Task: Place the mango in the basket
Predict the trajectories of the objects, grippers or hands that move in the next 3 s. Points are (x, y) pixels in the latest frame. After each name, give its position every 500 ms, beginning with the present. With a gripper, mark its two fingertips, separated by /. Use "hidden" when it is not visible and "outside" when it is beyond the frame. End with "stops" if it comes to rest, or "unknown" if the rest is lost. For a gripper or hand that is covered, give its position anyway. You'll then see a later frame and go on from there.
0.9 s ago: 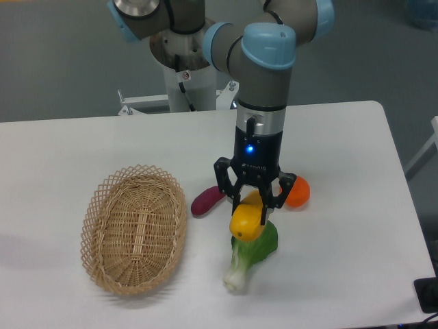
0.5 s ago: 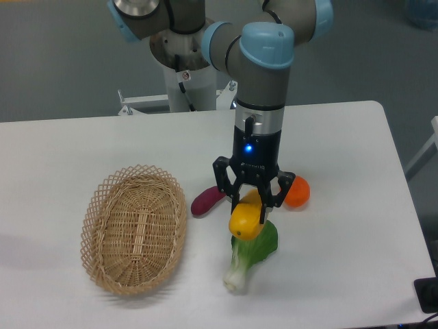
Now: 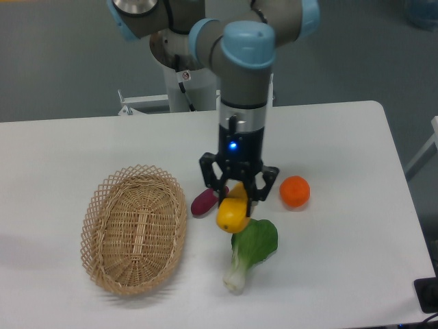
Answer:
yellow mango: (235, 208) (183, 219) (146, 229) (140, 226) (144, 232) stops
gripper: (252, 212)/(228, 206) (201, 219)/(179, 215) (154, 233)/(134, 227) (149, 232)/(127, 224) (155, 233)/(120, 221) (187, 227)/(149, 216) (236, 209)/(197, 193)

